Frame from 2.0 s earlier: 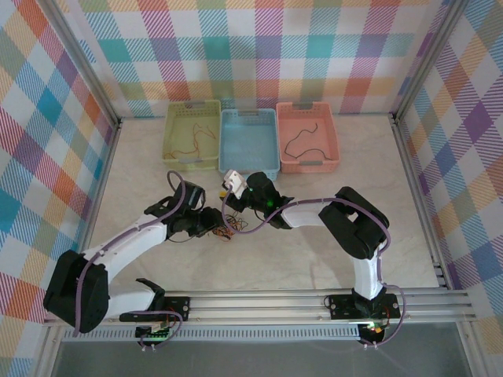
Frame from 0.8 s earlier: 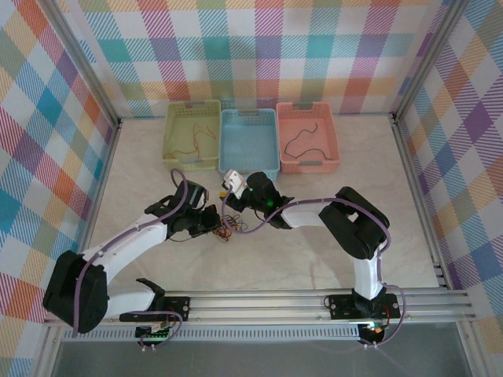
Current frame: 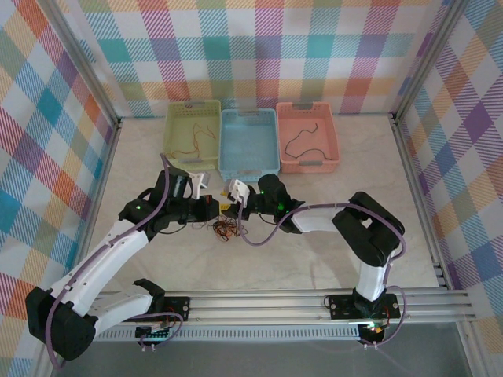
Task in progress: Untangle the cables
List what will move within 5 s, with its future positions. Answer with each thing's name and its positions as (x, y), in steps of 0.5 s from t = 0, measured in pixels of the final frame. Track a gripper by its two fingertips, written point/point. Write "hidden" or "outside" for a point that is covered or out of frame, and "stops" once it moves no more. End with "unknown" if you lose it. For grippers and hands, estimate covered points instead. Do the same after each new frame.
dark green cable: (215, 225) (218, 224) (222, 220) (220, 188) (202, 172) (187, 166) (173, 167) (204, 153) (237, 133) (244, 142) (247, 150)
robot's left gripper: (220, 208)/(220, 208) (224, 211)/(225, 211) (232, 210)/(232, 210) (216, 174)/(216, 174) (195, 162)/(195, 162) (145, 155)/(145, 155) (162, 142)/(162, 142) (199, 112)/(200, 112) (230, 75)/(230, 75) (248, 132)/(253, 131) (229, 132)/(244, 127)
robot's right gripper: (218, 206)/(221, 195) (216, 216)/(217, 205) (213, 212)/(214, 205) (213, 210)/(215, 202) (215, 209)/(216, 203) (216, 202)/(217, 199) (217, 202)/(223, 189) (232, 186)/(242, 175) (243, 179)/(253, 171) (242, 179)/(252, 171) (234, 185)/(243, 176)

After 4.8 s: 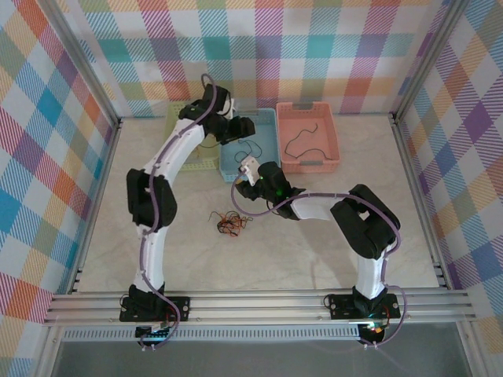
orange cable: (231, 224) (231, 224) (231, 224) (231, 224) (232, 224) (233, 225) (233, 224) (231, 220) (230, 215) stops
robot's left gripper: (239, 138)/(253, 133) (197, 176)/(214, 170) (202, 221)/(214, 213) (217, 220)/(228, 215) (224, 219)/(233, 216) (225, 219)/(228, 218) (224, 215)/(225, 215) (222, 208)/(222, 208) (224, 203)/(224, 203) (227, 194)/(228, 194) (229, 195)/(229, 195)
robot's right gripper: (238, 182)/(247, 173) (229, 193)/(234, 185) (222, 192)/(228, 185) (233, 188)/(239, 183) (236, 186)/(242, 181) (236, 186)/(242, 181) (236, 186)/(242, 181) (236, 187)/(242, 182) (236, 186)/(242, 181) (232, 189)/(238, 183) (231, 190)/(236, 182)

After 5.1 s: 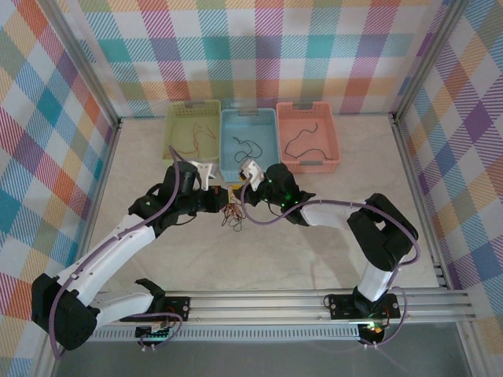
orange cable: (232, 210) (241, 211) (248, 209) (248, 210) (248, 213) (246, 215) (253, 210) (253, 214) (251, 197) (254, 201) (258, 204)
black cable: (233, 218) (241, 216) (249, 214) (249, 216) (247, 218) (246, 220) (252, 213) (252, 219) (254, 197) (256, 202) (258, 206)
robot's left gripper: (229, 196)/(229, 196) (237, 197)/(238, 197) (242, 198)/(243, 198) (244, 198)/(245, 198) (246, 200)/(246, 200) (246, 200)/(246, 200) (258, 206)/(258, 206) (249, 206)/(249, 206) (232, 203)/(232, 203) (209, 198)/(209, 198) (227, 203)/(227, 203)
robot's right gripper: (233, 186)/(239, 178) (239, 185)/(248, 175) (256, 191)/(263, 181) (250, 199)/(256, 188) (247, 198)/(252, 187) (244, 197)/(249, 187) (244, 194)/(251, 185) (255, 183)/(264, 175) (265, 179)/(275, 173) (275, 179)/(287, 174) (272, 180)/(283, 175)

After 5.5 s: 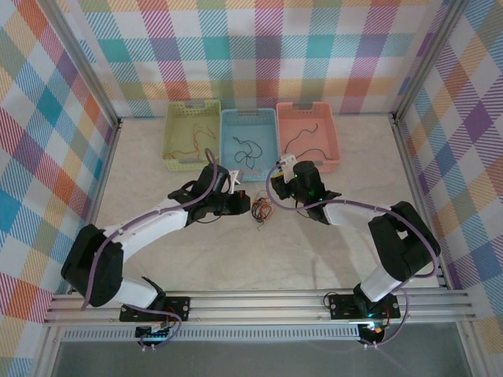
orange cable: (262, 208) (262, 208) (262, 208) (262, 208) (262, 208) (262, 208) (262, 208) (263, 208) (259, 206) (252, 205) (249, 203)
robot's left gripper: (250, 205)/(251, 205) (240, 206)/(255, 201) (246, 215)/(259, 206) (247, 203)/(254, 197) (250, 195)/(255, 192) (233, 198)/(249, 196) (240, 207)/(255, 211) (249, 208)/(254, 210) (248, 200)/(248, 200) (241, 187)/(241, 187) (246, 183)/(246, 183)
robot's right gripper: (274, 177)/(278, 175) (272, 178)/(280, 174) (272, 178)/(279, 175) (271, 179)/(279, 175) (271, 179)/(279, 175) (271, 179)/(279, 175) (271, 179)/(279, 175) (271, 180)/(279, 176) (270, 179)/(278, 175) (254, 191)/(261, 183) (245, 203)/(250, 192)

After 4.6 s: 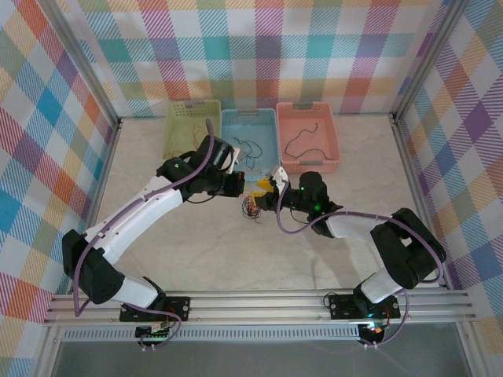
orange cable: (251, 204) (248, 203) (241, 200) (227, 191) (221, 193) (239, 191) (251, 195) (243, 185) (230, 172) (209, 160) (156, 155)
black cable: (251, 209) (251, 212) (247, 215) (234, 230) (218, 238) (237, 205) (249, 209) (252, 208) (254, 203) (256, 199) (266, 198)
robot's left gripper: (242, 187)/(242, 187) (248, 182)/(248, 182) (248, 172)/(249, 172) (217, 144)/(217, 144) (225, 154)/(225, 154) (246, 160)/(246, 160) (264, 161)/(265, 161) (266, 153)/(266, 153) (212, 132)/(212, 132) (171, 126)/(171, 126) (109, 123)/(110, 123)
robot's right gripper: (252, 193)/(257, 184) (244, 202)/(248, 192) (246, 192)/(251, 185) (249, 192)/(254, 185) (248, 197)/(255, 188) (244, 199)/(249, 189) (241, 201)/(246, 190) (242, 195)/(246, 188) (245, 195)/(249, 188) (252, 190)/(256, 186) (259, 192)/(264, 188)

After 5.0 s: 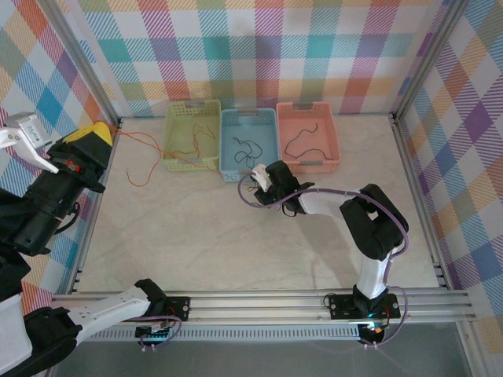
orange cable: (156, 155) (97, 153) (140, 158) (162, 127) (173, 104) (182, 109) (191, 114) (193, 137) (193, 143) stops
robot's left gripper: (109, 123)/(109, 123) (69, 118)/(69, 118) (149, 108)/(149, 108) (173, 67)/(173, 67) (167, 37)/(168, 37) (153, 20)/(153, 20) (180, 54)/(180, 54) (182, 122)/(198, 115) (168, 164)/(187, 154) (171, 177)/(181, 167) (179, 166)/(181, 163)

